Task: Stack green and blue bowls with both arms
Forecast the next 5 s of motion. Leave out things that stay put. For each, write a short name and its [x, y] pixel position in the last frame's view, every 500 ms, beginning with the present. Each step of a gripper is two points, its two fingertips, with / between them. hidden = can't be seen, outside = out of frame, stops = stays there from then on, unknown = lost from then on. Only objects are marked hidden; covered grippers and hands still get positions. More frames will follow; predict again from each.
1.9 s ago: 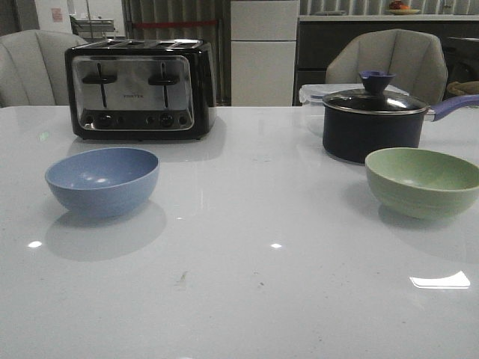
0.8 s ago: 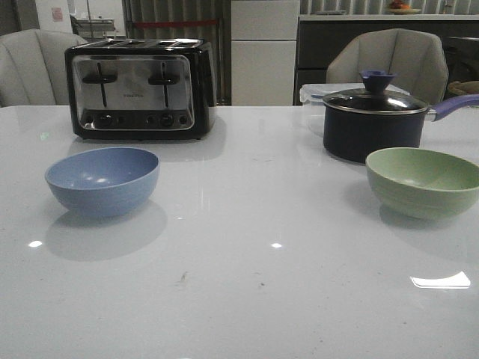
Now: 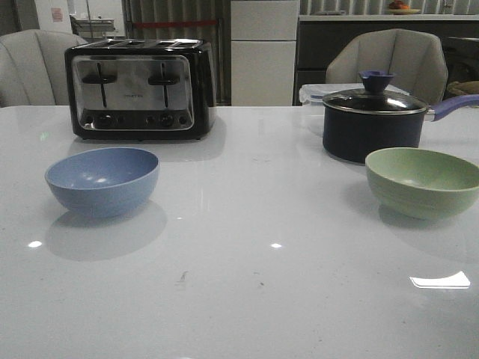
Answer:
green bowl: [424, 183] [424, 183] [424, 183] [424, 183] [424, 183] [421, 167] [358, 185] [258, 225] [243, 236] stops
robot's right gripper: outside outside outside outside [451, 188]/outside [464, 185]/outside [396, 132]/[411, 133] [280, 208]/[293, 205] [279, 224]/[293, 221] [277, 132]/[314, 127] [413, 66]/[452, 61]

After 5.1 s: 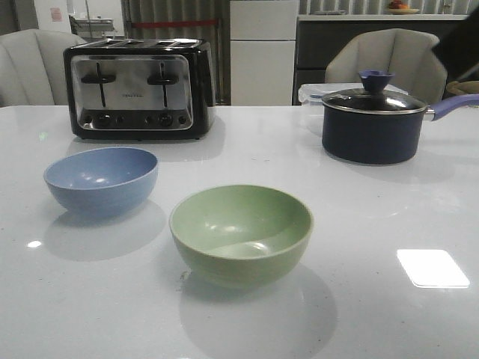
blue bowl: [102, 182] [102, 182] [102, 182] [102, 182] [105, 182] [116, 172] [134, 145] [211, 150] [246, 187] [242, 215] [242, 215]
robot's left gripper: outside outside [1, 127]/[49, 132] [54, 168]/[93, 174] [65, 177]/[82, 179] [67, 185]/[78, 186] [84, 141]/[93, 143] [187, 126]/[196, 127] [203, 170]/[211, 171] [199, 196]/[210, 199] [183, 126]/[209, 132]
robot's right gripper: [444, 75]/outside outside stops

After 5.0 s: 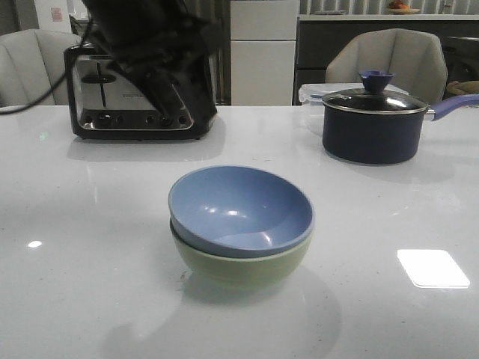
robot's left gripper: [183, 123]/[208, 129] [29, 48]/[54, 54] outside outside outside outside outside outside outside outside outside

